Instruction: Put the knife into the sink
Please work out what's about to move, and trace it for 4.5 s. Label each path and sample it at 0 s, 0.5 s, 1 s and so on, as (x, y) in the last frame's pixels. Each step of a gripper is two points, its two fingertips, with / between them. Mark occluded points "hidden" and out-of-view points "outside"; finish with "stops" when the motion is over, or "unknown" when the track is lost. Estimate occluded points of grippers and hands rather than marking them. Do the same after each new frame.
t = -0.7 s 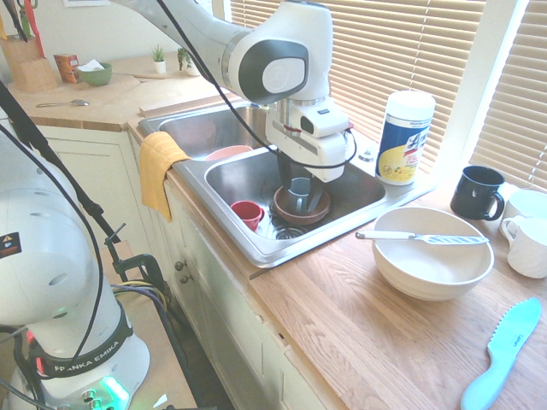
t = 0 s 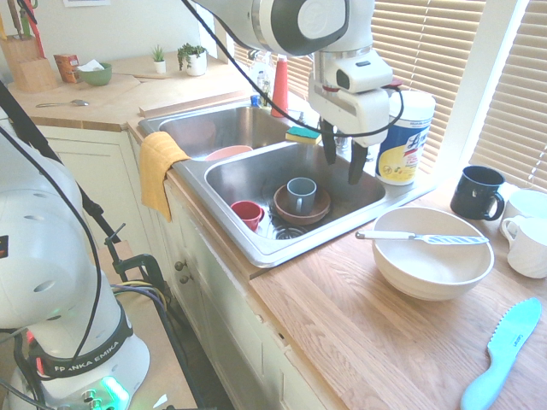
white knife with blue-patterned blade: (422, 237) (422, 237) (422, 237) (422, 238) (423, 239) (422, 236) (398, 193) (340, 161) (298, 200) (293, 226)
gripper: (351, 182)/(330, 163) (387, 218)/(369, 194) (390, 251)/(374, 222) (400, 257)/(383, 228) (399, 251)/(386, 230) (395, 243)/(390, 236) (392, 207)/(390, 204) (313, 158)/(311, 156) (285, 205)/(283, 204) (286, 232)/(285, 230)

